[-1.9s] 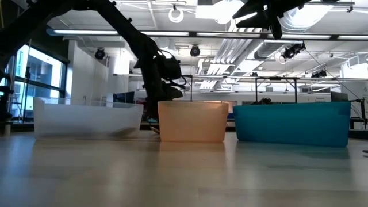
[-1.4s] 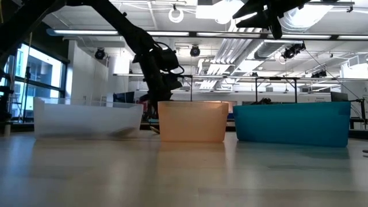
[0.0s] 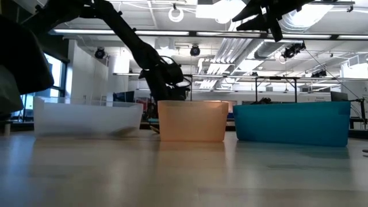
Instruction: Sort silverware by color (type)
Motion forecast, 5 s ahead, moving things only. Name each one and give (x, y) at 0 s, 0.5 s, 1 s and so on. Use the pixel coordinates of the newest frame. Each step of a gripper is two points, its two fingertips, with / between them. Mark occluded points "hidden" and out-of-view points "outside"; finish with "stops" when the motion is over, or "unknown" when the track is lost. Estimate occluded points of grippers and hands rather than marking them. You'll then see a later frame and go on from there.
robot's left gripper: (173, 130)/(178, 130) (174, 130)/(176, 131) (175, 130)/(175, 130) (172, 130)/(172, 130) (173, 121)/(173, 121) (168, 126)/(168, 126) (165, 130)/(165, 130) (172, 120)/(173, 120) (172, 129)/(175, 128) (173, 131)/(175, 131) (174, 132)/(174, 132)

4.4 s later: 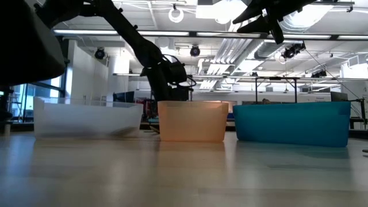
metal spoon: hidden hidden hidden hidden (173, 17) (167, 7) hidden (139, 3) (141, 5) (154, 5) (169, 6)
robot's left gripper: (173, 131)/(175, 131) (173, 132)/(174, 132) (172, 129)/(172, 129) (172, 109)/(172, 109) (180, 48)/(180, 48) outside outside outside outside outside outside
robot's right gripper: (233, 25)/(237, 31) (233, 25)/(237, 31) (234, 25)/(237, 31) (234, 26)/(237, 33) (234, 26)/(237, 33) (229, 1)/(230, 10) outside outside/(218, 4) outside/(218, 2) outside outside

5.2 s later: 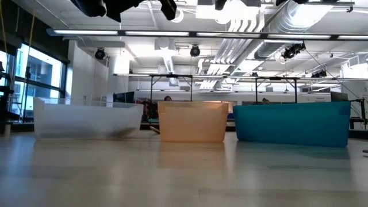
metal spoon: (173, 6) (173, 6) (174, 7) (179, 3) (182, 2) (185, 1) (206, 12) (218, 22) (217, 26) (217, 26) (197, 42)
robot's left gripper: outside outside outside outside outside (183, 2)/outside (143, 4)/outside (136, 12)/(136, 7) stops
robot's right gripper: outside outside outside outside outside outside (208, 1)/(208, 1) (211, 11)/(211, 11) (212, 7)/(212, 7) (212, 6)/(212, 6) (189, 24)/(189, 24)

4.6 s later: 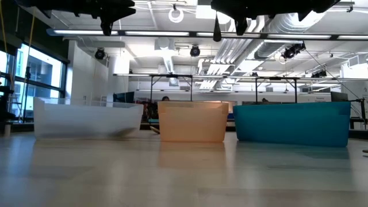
metal spoon: (217, 25) (193, 46) (193, 104) (197, 121) (200, 130) (200, 131) (202, 132) (204, 134) (205, 138) stops
orange plastic bin: (193, 121) (193, 121) (193, 121) (193, 121) (194, 121) (195, 119) (198, 116) (201, 115) (201, 121) stops
robot's right gripper: (211, 6)/(211, 6) (184, 35)/(184, 35) (178, 94)/(178, 94) (182, 114)/(182, 114) (183, 126)/(183, 126) (183, 126)/(183, 126) (181, 125)/(185, 129) (179, 122)/(187, 128) (177, 110)/(185, 116) (199, 79)/(203, 83) (223, 37)/(225, 46)

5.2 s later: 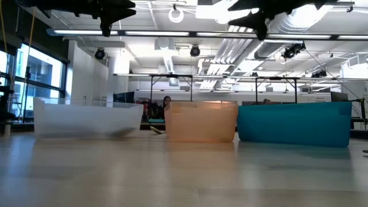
robot's right gripper: (227, 14)/(228, 25) (230, 9)/(230, 20) (229, 9)/(230, 20) outside/(235, 11) outside outside outside outside outside outside (335, 36)/(335, 36)

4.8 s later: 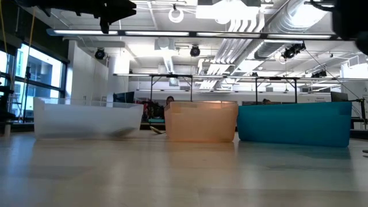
thin metal utensil: hidden (232, 29) (206, 10) (202, 10) (202, 10) (193, 7) (191, 9) (184, 13) (177, 17) (171, 21) (170, 22)
robot's left gripper: (137, 13)/(137, 8) (137, 13)/(137, 7) outside outside (159, 0)/outside (184, 8)/outside (198, 14)/outside (197, 12)/(197, 11) (196, 17)/(196, 17) (176, 27)/(176, 27) (175, 29)/(175, 29)
robot's right gripper: outside (235, 28)/(235, 28) (205, 0)/(205, 0) outside outside outside outside outside (193, 3)/(194, 10) (220, 19)/(222, 29) (235, 24)/(237, 34)

